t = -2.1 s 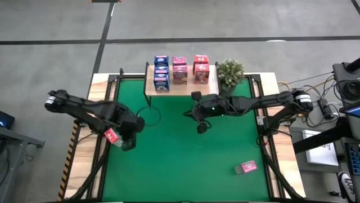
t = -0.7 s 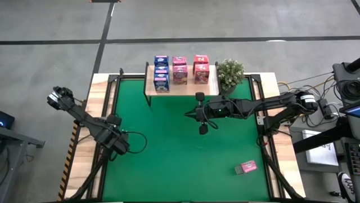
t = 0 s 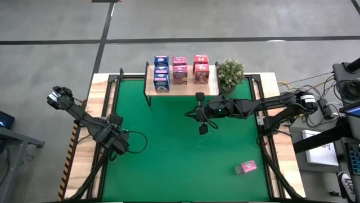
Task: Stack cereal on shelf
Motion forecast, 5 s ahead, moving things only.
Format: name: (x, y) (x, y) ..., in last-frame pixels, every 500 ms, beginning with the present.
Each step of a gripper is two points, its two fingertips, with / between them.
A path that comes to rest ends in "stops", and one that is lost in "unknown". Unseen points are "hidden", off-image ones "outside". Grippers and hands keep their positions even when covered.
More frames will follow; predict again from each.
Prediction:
red cereal box: hidden hidden hidden (143, 138) (170, 128) (184, 110) (193, 92) (194, 88) stops
robot's left gripper: (116, 130)/(113, 141) (116, 131)/(113, 141) (116, 133)/(114, 139) (130, 133)/(129, 140) (162, 123)/(161, 130) (180, 102)/(180, 109) (186, 87)/(186, 94) (187, 82)/(187, 89) stops
robot's right gripper: (184, 115)/(184, 115) (184, 115)/(184, 115) (184, 115)/(184, 115) (194, 113)/(194, 113) (201, 117)/(201, 117) (209, 115)/(209, 115) (209, 115)/(209, 115) (209, 115)/(209, 115) (210, 116)/(210, 116) (210, 116)/(210, 116) (207, 107)/(207, 107)

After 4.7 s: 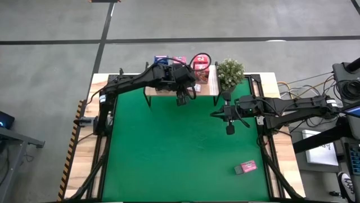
robot's left gripper: (186, 83)/(187, 89) (186, 83)/(187, 89) (187, 82)/(188, 89) (188, 83)/(190, 89) (190, 84)/(191, 90) (190, 84)/(191, 90) (192, 83)/(193, 91) (193, 81)/(194, 89) (193, 80)/(194, 89) (191, 74)/(192, 84) (184, 88)/(185, 98)
robot's right gripper: (210, 116)/(210, 116) (203, 98)/(203, 98) (193, 93)/(193, 93) (194, 90)/(194, 90) (194, 90)/(194, 90) (194, 90)/(194, 90) (194, 90)/(194, 90) (194, 90)/(194, 90) (194, 89)/(194, 89) (195, 90)/(195, 90) (196, 95)/(196, 95)

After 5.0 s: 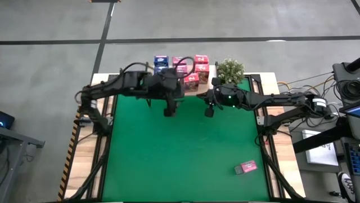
red cereal box: (191, 83) (191, 83) (191, 83) (191, 83) (191, 83) (191, 83) (191, 83) (192, 82) (195, 82) (201, 85) (201, 83)
robot's left gripper: (184, 88)/(185, 98) (172, 98)/(172, 107) (162, 99)/(163, 107) stops
robot's right gripper: (196, 95)/(196, 95) (196, 94)/(196, 94) (192, 81)/(192, 81) (190, 76)/(190, 74) (191, 82)/(191, 72) (191, 83)/(190, 74) (191, 82)/(190, 75) (191, 81)/(191, 74) (195, 80)/(195, 73) (201, 85)/(201, 79) (201, 83)/(201, 76)

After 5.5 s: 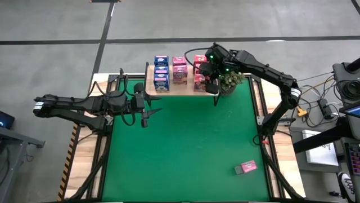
robot's right gripper: (201, 83)/(201, 76) (200, 83)/(201, 76) (201, 83)/(201, 76) (202, 83)/(202, 74) (204, 83)/(204, 76) (200, 76)/(200, 75) (195, 59)/(195, 59) stops

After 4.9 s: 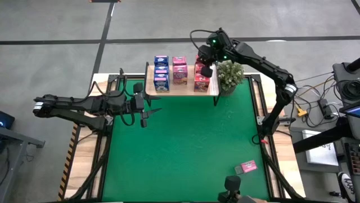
pink cereal box: (246, 167) (246, 167) (246, 167) (246, 167) (246, 167) hidden hidden hidden hidden hidden (184, 133)
robot's left gripper: (161, 99)/(162, 107) (161, 99)/(162, 107) (163, 104)/(164, 112) (164, 114)/(164, 122) (164, 117)/(163, 125) (164, 116)/(163, 124) (164, 116)/(163, 124) (164, 116)/(163, 124) (164, 116)/(163, 125) (164, 117)/(164, 125) (169, 121)/(168, 129)
robot's right gripper: (197, 60)/(197, 60) (198, 59)/(198, 59) (196, 92)/(196, 92) (202, 135)/(202, 135) (226, 161)/(226, 161) (247, 161)/(247, 161) (249, 169)/(248, 161) (250, 175)/(247, 163) (248, 172)/(245, 164) (238, 166)/(237, 160) (200, 145)/(200, 139)

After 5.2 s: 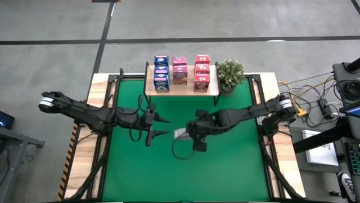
pink cereal box: (184, 133) (179, 129) (178, 129) (178, 128) (177, 125) (176, 122) (175, 121) (175, 121) (173, 114) (174, 99) (178, 87)
robot's left gripper: (170, 123)/(169, 131) (175, 124)/(175, 133) (176, 123)/(177, 134) (177, 126)/(177, 132) (177, 123)/(177, 129) (173, 120)/(173, 127) (173, 119)/(173, 126) (173, 119)/(173, 126) (170, 115)/(170, 126) (158, 105)/(160, 117) (156, 104)/(158, 115)
robot's right gripper: (192, 136)/(192, 131) (185, 131)/(186, 125) (184, 131)/(185, 125) (185, 131)/(185, 125) (185, 127)/(184, 118) (182, 126)/(181, 117) (179, 124)/(179, 115) (179, 123)/(179, 117) (180, 117)/(179, 110) (179, 101)/(179, 95) (184, 88)/(184, 82)

